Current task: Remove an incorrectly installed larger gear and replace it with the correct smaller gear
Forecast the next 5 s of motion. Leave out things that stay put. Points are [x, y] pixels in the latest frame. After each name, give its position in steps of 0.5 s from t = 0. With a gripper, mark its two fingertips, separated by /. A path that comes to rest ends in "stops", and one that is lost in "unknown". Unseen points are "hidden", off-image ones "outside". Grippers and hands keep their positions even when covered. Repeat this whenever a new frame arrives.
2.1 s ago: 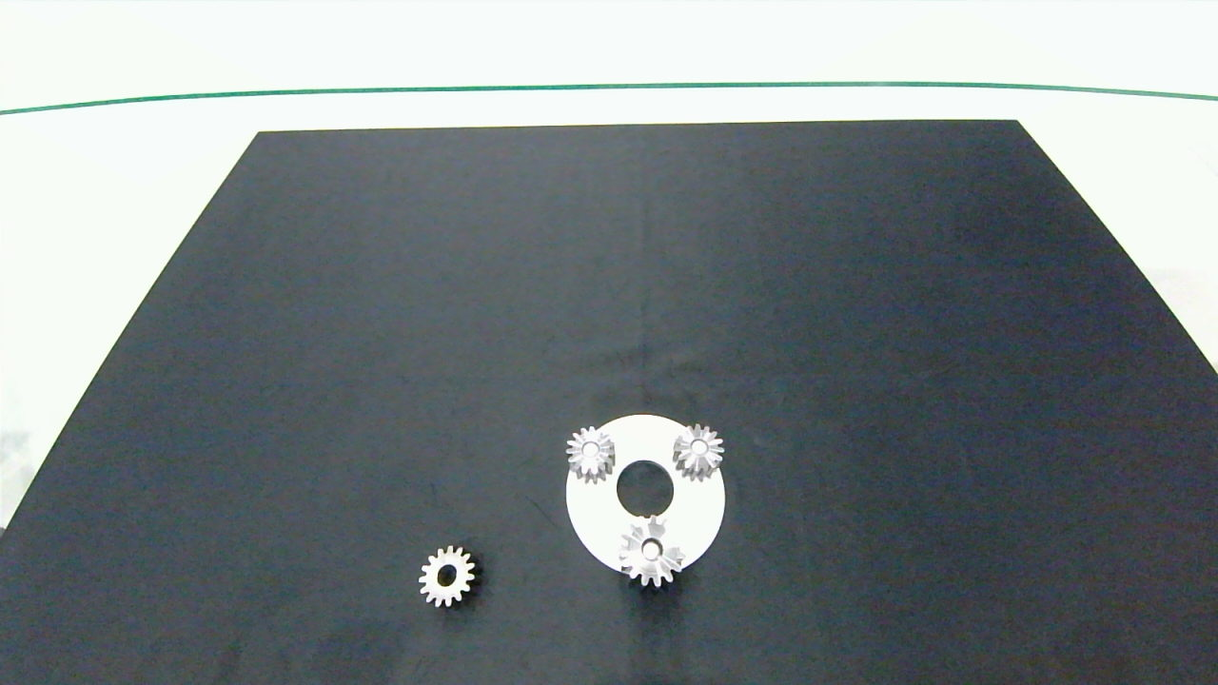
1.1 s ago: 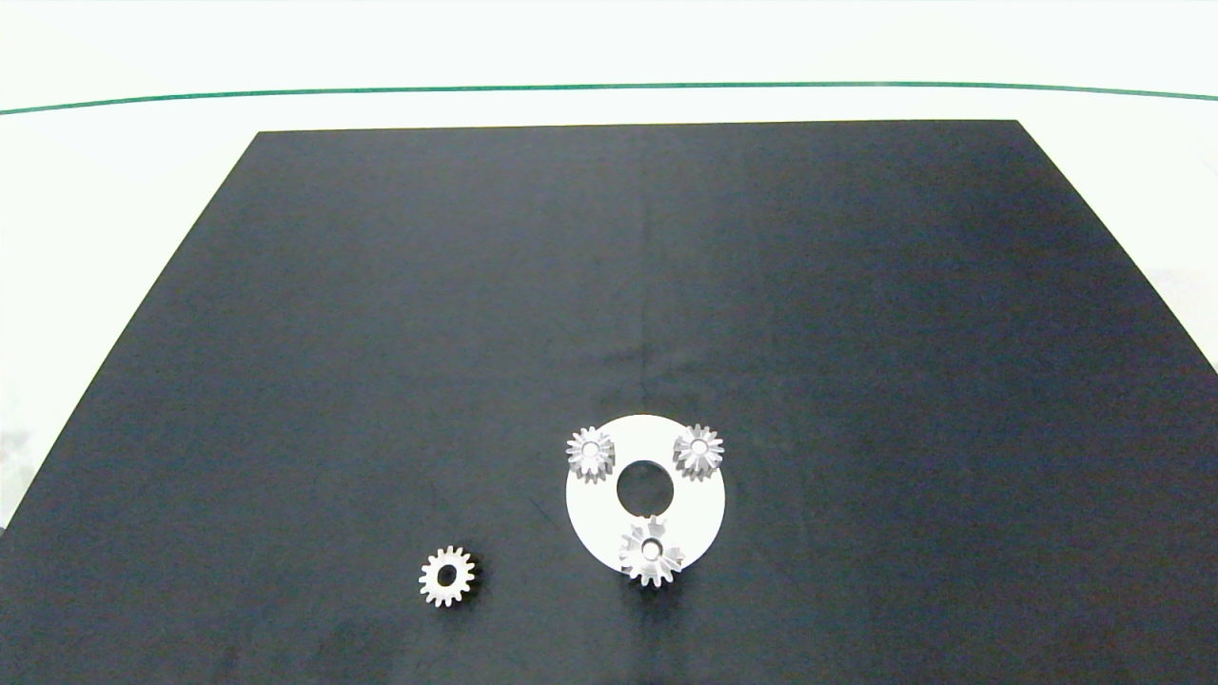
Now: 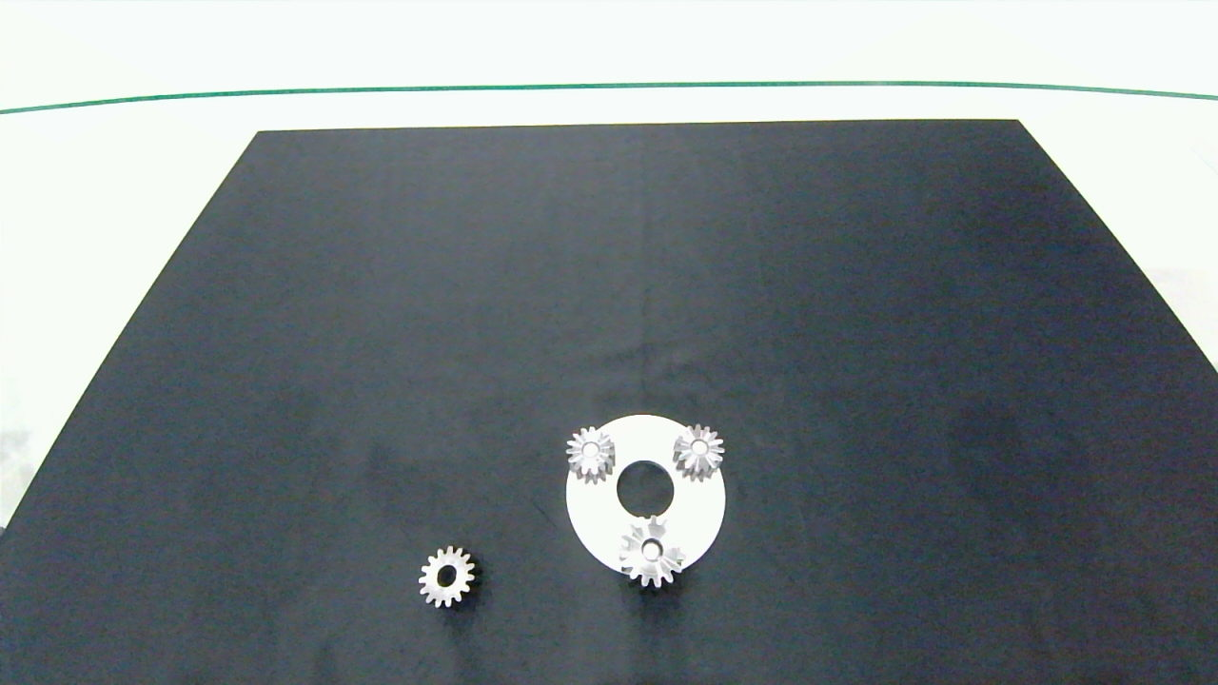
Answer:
robot's left gripper: outside outside/[31, 422] outside/[108, 452] outside/[157, 461] outside/[161, 460] outside/[159, 460] outside/[154, 471] outside/[127, 464] outside/[68, 450] outside/[57, 454] outside/[54, 451]
robot's right gripper: outside outside [1142, 425]/outside [1073, 453]/[1192, 407] [1060, 483]/[1175, 434] [1041, 492]/[1151, 443] [1021, 489]/[1125, 435] [933, 453]/[1024, 383] [802, 470]/[887, 385] [719, 511]/[797, 405] [654, 554]/[729, 438]

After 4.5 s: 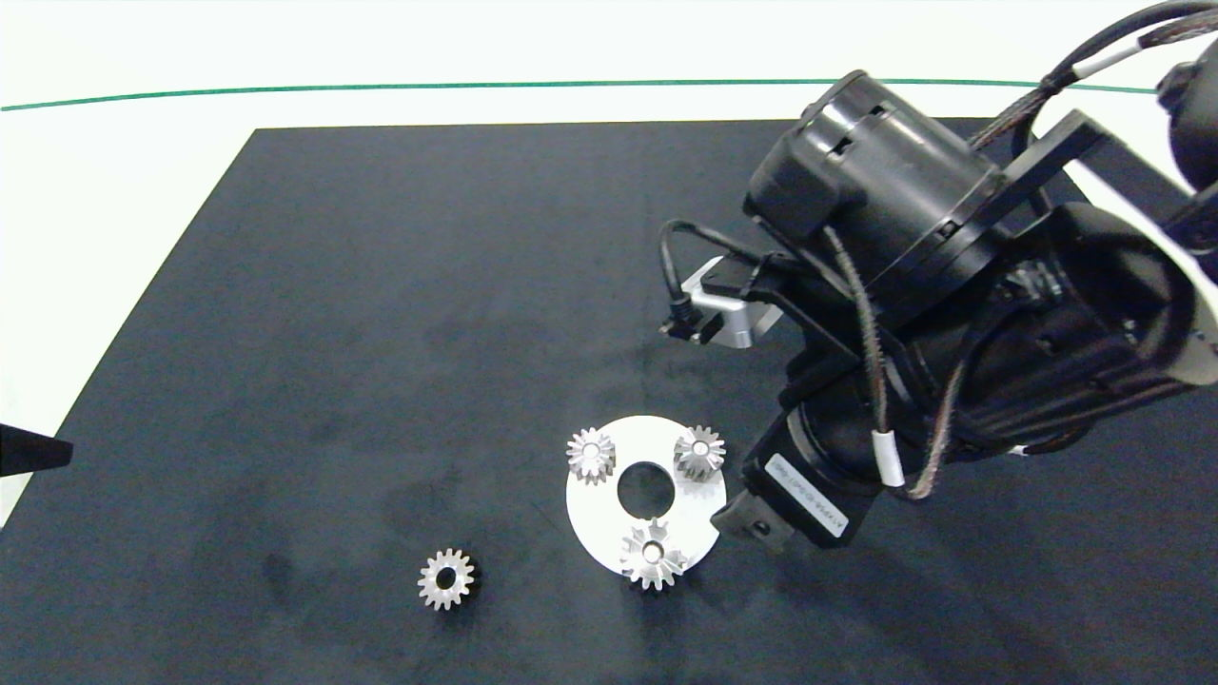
robot's right gripper: [712, 514]/[790, 406] [650, 556]/[725, 440] [615, 602]/[685, 479] [620, 602]/[685, 484] [620, 609]/[679, 497] [628, 601]/[676, 508] [632, 595]/[670, 521] [636, 587]/[665, 530] [642, 577]/[661, 539] [645, 570]/[656, 549] [646, 564]/[649, 558]

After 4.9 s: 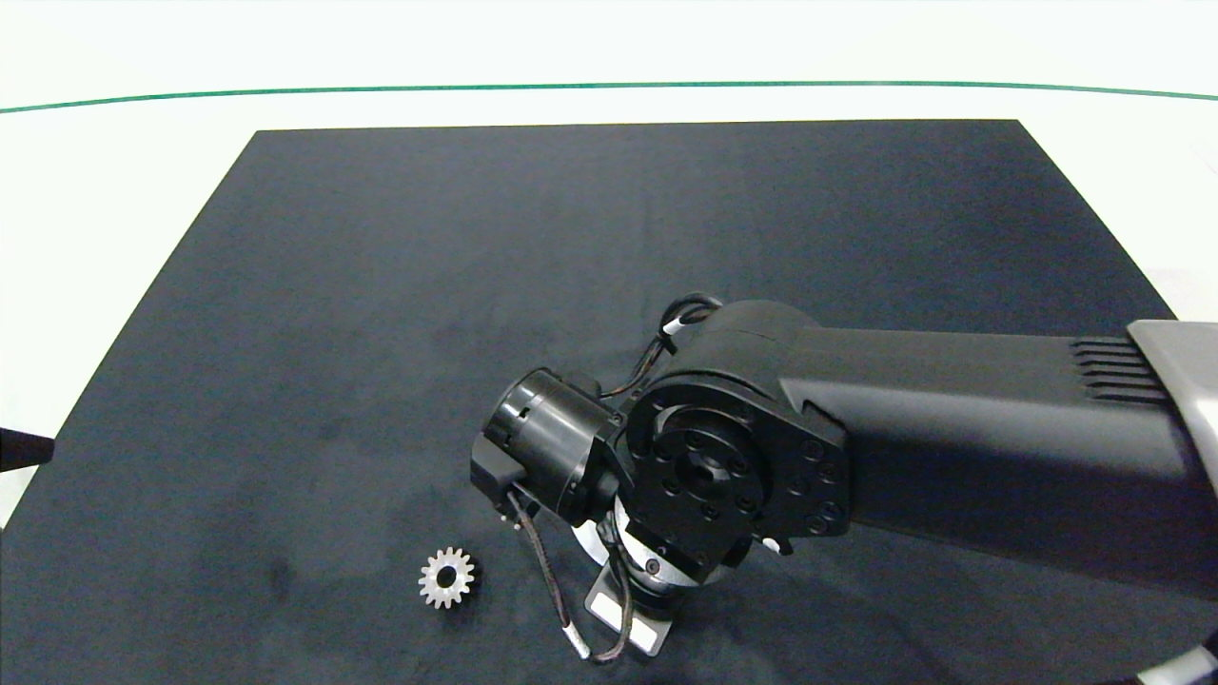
large silver gear: hidden hidden hidden hidden hidden hidden [777, 558] [800, 575] [812, 582] stops
robot's left gripper: outside/[38, 451] outside/[38, 451] outside/[34, 450] outside/[4, 433] outside outside outside outside outside/[0, 437] outside/[1, 438] outside/[18, 443]
robot's right gripper: [646, 565]/[652, 555] [647, 559]/[647, 559] [650, 547]/[650, 547] [658, 531]/[658, 531] [718, 497]/[718, 497] [786, 535]/[786, 535] [782, 567]/[782, 567] [815, 587]/[815, 587] [779, 629]/[857, 537] [784, 629]/[864, 535] [822, 603]/[908, 507]

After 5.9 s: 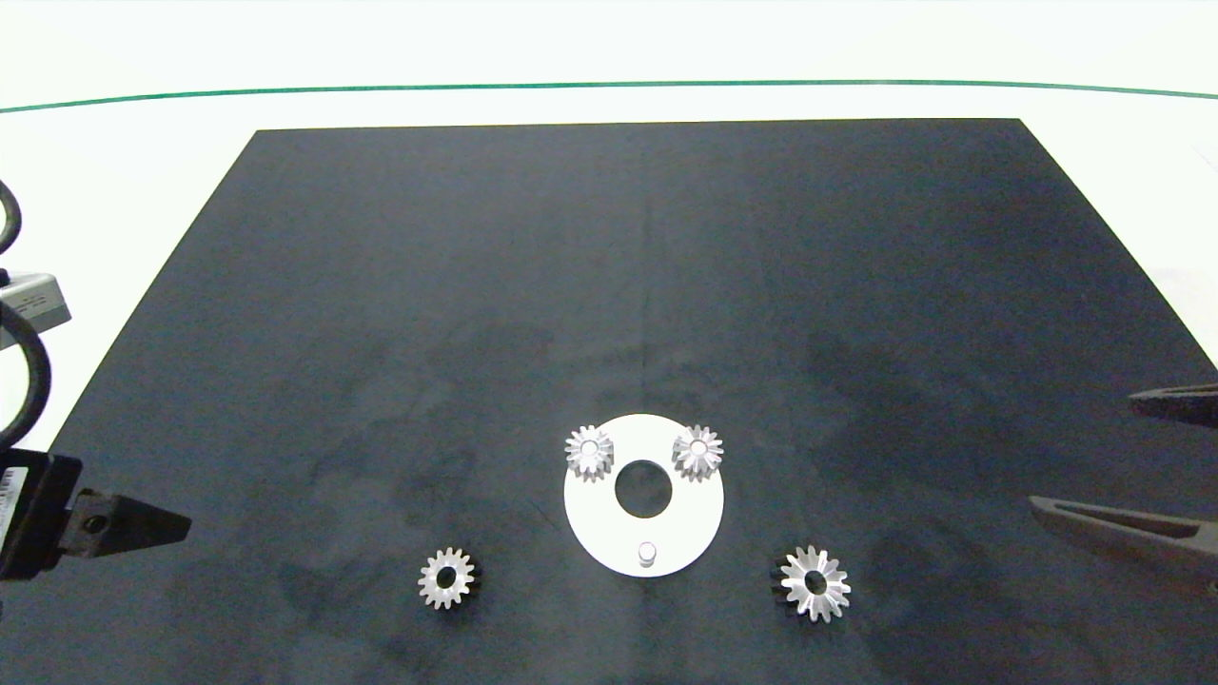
robot's left gripper: [19, 508]/[180, 530] [114, 496]/[251, 535] [209, 501]/[327, 552] [262, 541]/[366, 620] [327, 538]/[423, 619] [353, 548]/[445, 626] [378, 550]/[470, 626] [397, 550]/[488, 626] [410, 556]/[488, 622] [429, 562]/[491, 616] [442, 564]/[490, 605]
robot's right gripper: [1040, 493]/[1144, 394] [1092, 461]/[1209, 376] [1096, 460]/[1213, 375] [1089, 463]/[1206, 378] [1086, 464]/[1202, 379] [1082, 464]/[1199, 379] [1080, 465]/[1197, 380] [1077, 467]/[1194, 381] stops

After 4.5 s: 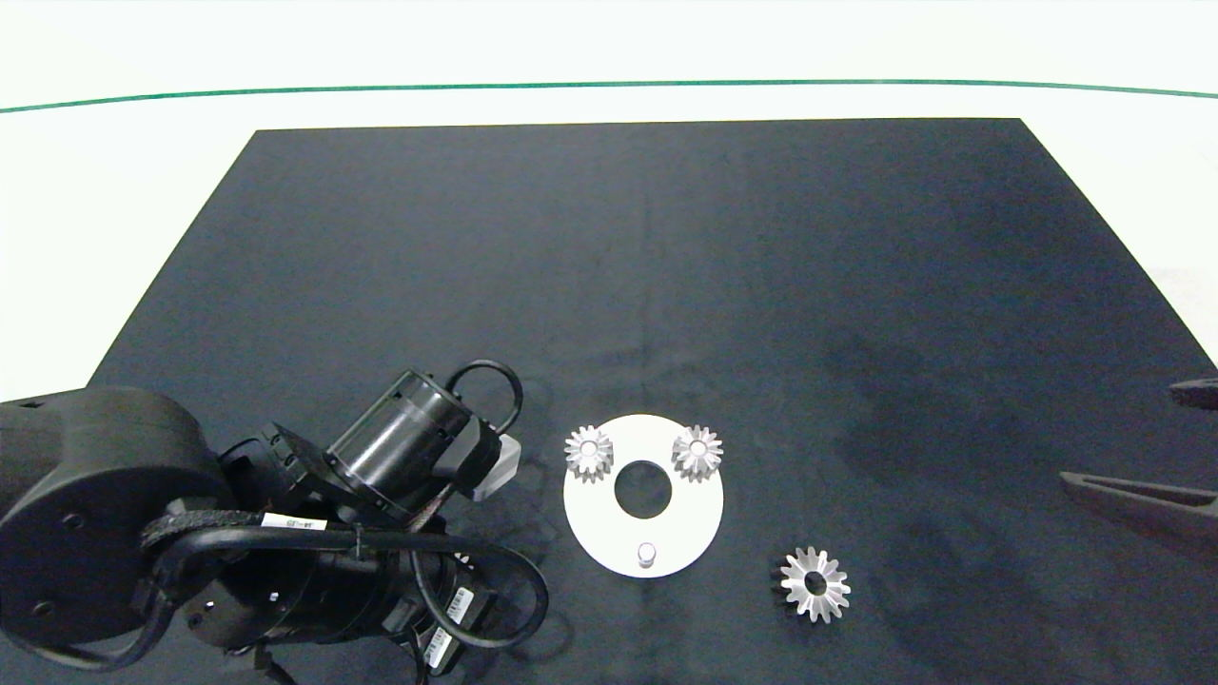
small silver gear: [447, 578] hidden hidden hidden [487, 561] hidden hidden hidden hidden hidden hidden
robot's left gripper: [429, 563]/[490, 616] [441, 565]/[489, 606] [444, 576]/[478, 605] [448, 585]/[468, 602] [458, 576]/[473, 589] [531, 545]/[547, 561] [600, 537]/[617, 553] [626, 533]/[644, 549] [653, 536]/[671, 552] [646, 532]/[663, 547] [632, 539]/[649, 554]
robot's right gripper: [1072, 470]/[1188, 384] [1071, 470]/[1187, 384] [1071, 470]/[1187, 385] [1069, 471]/[1186, 385] [1066, 471]/[1181, 385] [1082, 469]/[1197, 381] [1094, 469]/[1209, 379] stops

